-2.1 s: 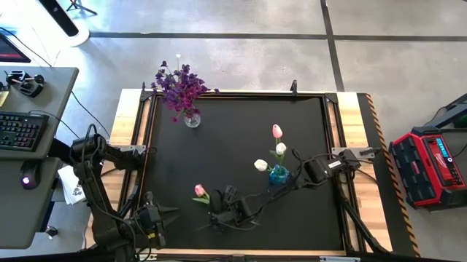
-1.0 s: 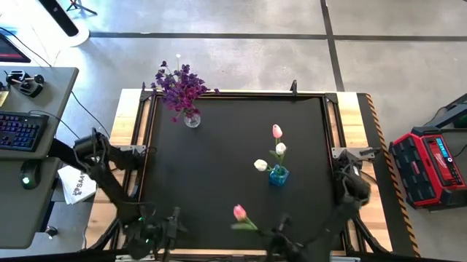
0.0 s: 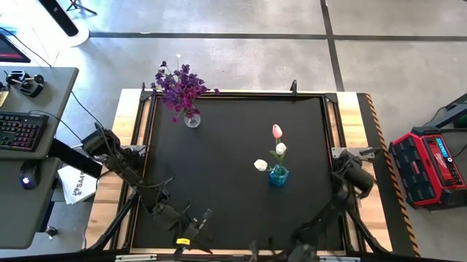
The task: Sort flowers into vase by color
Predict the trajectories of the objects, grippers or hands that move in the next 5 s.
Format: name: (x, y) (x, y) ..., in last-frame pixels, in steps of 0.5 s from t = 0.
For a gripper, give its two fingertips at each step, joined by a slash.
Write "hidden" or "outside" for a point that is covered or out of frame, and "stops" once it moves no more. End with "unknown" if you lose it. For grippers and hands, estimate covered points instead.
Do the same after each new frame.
pink tulip: hidden (256, 255) (251, 253) (246, 251) (244, 253) (251, 245) (256, 246) (273, 235) (293, 185) (290, 177) (287, 169)
left gripper: (215, 239)/(208, 251) (230, 236)/(224, 252) (241, 229)/(238, 248) (244, 236)/(243, 243) (242, 241)/(242, 245) (245, 236)/(244, 239) (243, 234)/(242, 239) (236, 222)/(238, 234) (227, 215)/(229, 229) stops
right gripper: (257, 261)/(258, 258) (252, 255)/(252, 252) (248, 250)/(248, 247) (245, 246)/(245, 243) (258, 253)/(259, 237) (261, 255)/(263, 242) (264, 254)/(265, 251) (279, 245)/(279, 241) (293, 196)/(294, 193) (290, 188)/(292, 185) (288, 180)/(290, 177)

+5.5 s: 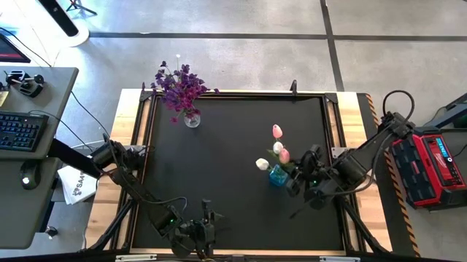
pink tulip: (284, 162) (283, 162) (283, 162) (283, 162) (283, 162) (283, 162) (283, 162) (283, 162) (259, 173) (239, 164) (218, 156)
blue glass vase: (278, 176) (278, 176) (278, 176) (278, 176) (278, 176) (278, 176) (278, 176) (278, 176) (277, 175) (269, 166) (260, 157)
pink tulip: (277, 143) (277, 143) (277, 143) (277, 143) (277, 143) (277, 143) (277, 143) (277, 143) (260, 148) (238, 148) (215, 149)
white tulip: (277, 154) (279, 153) (280, 152) (280, 152) (280, 152) (280, 152) (280, 152) (280, 152) (268, 158) (243, 151) (218, 143)
white tulip: (266, 167) (265, 166) (265, 166) (265, 166) (265, 166) (265, 166) (265, 166) (265, 166) (257, 180) (236, 171) (215, 162)
left gripper: (224, 216)/(227, 229) (224, 216)/(227, 229) (224, 216)/(227, 229) (226, 215)/(228, 228) (226, 214)/(229, 227) (226, 213)/(229, 227) (227, 215)/(228, 228) (227, 215)/(228, 228) (227, 215)/(228, 228) (217, 218)/(219, 231) (208, 221)/(209, 234)
right gripper: (285, 172)/(287, 169) (290, 183)/(295, 172) (292, 198)/(297, 183) (288, 198)/(293, 185) (287, 187)/(293, 175) (286, 183)/(293, 170) (280, 184)/(288, 172) (277, 185)/(287, 172) (278, 186)/(286, 172) (276, 181)/(281, 172) (274, 177)/(275, 172)

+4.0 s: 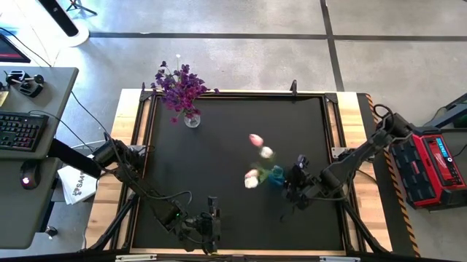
pink tulip: (259, 173) (239, 164) (218, 156) (218, 156) (218, 156) (218, 156) (219, 160) (220, 164) (220, 165) stops
blue glass vase: (277, 175) (269, 166) (260, 157) (260, 157) (260, 157) (260, 157) (262, 162) (264, 168) stops
pink tulip: (260, 148) (238, 148) (215, 149) (215, 149) (215, 149) (215, 149) (217, 154) (219, 158) (219, 160) stops
white tulip: (268, 158) (243, 151) (218, 143) (218, 143) (218, 143) (218, 143) (219, 148) (219, 153) (220, 154) stops
white tulip: (257, 180) (236, 171) (215, 162) (215, 162) (215, 162) (215, 162) (215, 166) (215, 170) (215, 171) (215, 171) (214, 174)
left gripper: (227, 215)/(228, 228) (217, 218)/(219, 231) (208, 221)/(209, 234) (206, 209)/(205, 221) (204, 198)/(202, 209) (202, 187)/(198, 196) (207, 170)/(204, 180) (211, 154)/(210, 164) (211, 150)/(210, 158) (210, 148)/(209, 154) (204, 153)/(203, 161)
right gripper: (278, 186)/(286, 172) (276, 181)/(281, 172) (274, 177)/(275, 172) (256, 167)/(257, 162) (239, 157)/(240, 151) (221, 148)/(222, 141) (223, 156)/(224, 147) (226, 165)/(226, 154) stops

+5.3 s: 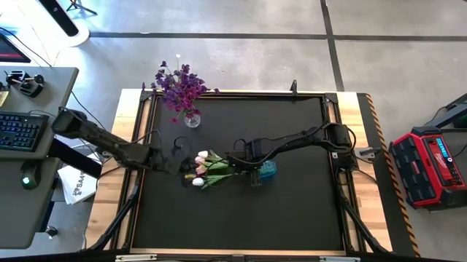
pink tulip: (216, 170) (216, 170) (216, 170) (216, 170) (216, 170) (217, 170) (217, 170) (219, 169) (225, 167) (236, 161) (259, 146)
blue glass vase: (263, 169) (263, 169) (264, 169) (266, 170) (268, 170) (268, 170) (268, 170) (269, 173) (273, 179) (277, 181) (280, 171)
pink tulip: (215, 164) (215, 164) (215, 164) (215, 164) (215, 164) (216, 164) (216, 164) (219, 164) (224, 163) (234, 158) (256, 139)
white tulip: (218, 160) (218, 160) (218, 160) (218, 160) (218, 160) (219, 160) (219, 160) (222, 160) (227, 161) (235, 156) (251, 131)
white tulip: (214, 178) (214, 176) (215, 175) (217, 175) (218, 175) (218, 175) (218, 175) (220, 174) (225, 173) (235, 164) (253, 142)
left gripper: (198, 159)/(197, 170) (199, 167)/(196, 179) (206, 169)/(202, 181) (196, 171)/(192, 184) (191, 170)/(186, 184) (194, 169)/(190, 183) (197, 168)/(194, 182) (203, 165)/(201, 180) (212, 162)/(212, 178) (223, 156)/(223, 172) (223, 156)/(224, 171)
right gripper: (225, 165)/(225, 155) (225, 165)/(225, 155) (226, 165)/(226, 155) (230, 165)/(230, 155) (233, 165)/(232, 155) (232, 167)/(231, 157) (231, 168)/(230, 158) (235, 170)/(234, 161) (245, 174)/(245, 165) (259, 176)/(260, 167) (276, 171)/(279, 161)

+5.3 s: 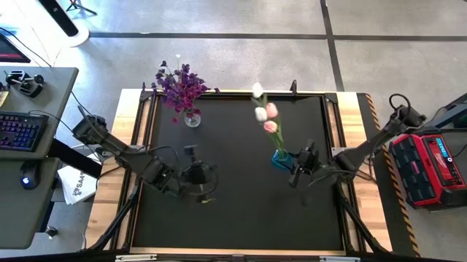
pink tulip: (274, 135) (291, 166) (309, 136) (303, 124) (303, 113) (305, 111) (323, 109) (316, 106) (308, 107) (299, 107) (293, 106)
blue glass vase: (282, 161) (282, 157) (282, 135) (285, 124) (293, 119) (296, 119) (303, 117) (302, 113) stops
pink tulip: (274, 122) (279, 141) (301, 127) (283, 117) (292, 100) (291, 97) (304, 94) (304, 87) (298, 91) (293, 92) (289, 91)
white tulip: (263, 107) (259, 114) (282, 82) (285, 70) (294, 64) (300, 67) (324, 69) (334, 70) (330, 69) (331, 73) (335, 78)
white tulip: (267, 126) (282, 150) (304, 144) (293, 122) (295, 107) (295, 102) (310, 101) (306, 94) (300, 98) (294, 98) (289, 96)
left gripper: (212, 164)/(213, 179) (202, 170)/(199, 186) stops
right gripper: (282, 164)/(287, 153) (285, 161)/(291, 151) (284, 141)/(290, 132) (287, 130)/(293, 121) (292, 126)/(299, 116) (295, 126)/(302, 116) (300, 122)/(309, 114) (298, 117)/(309, 111) (296, 116)/(307, 110) (294, 118)/(306, 112) (294, 121)/(306, 114)

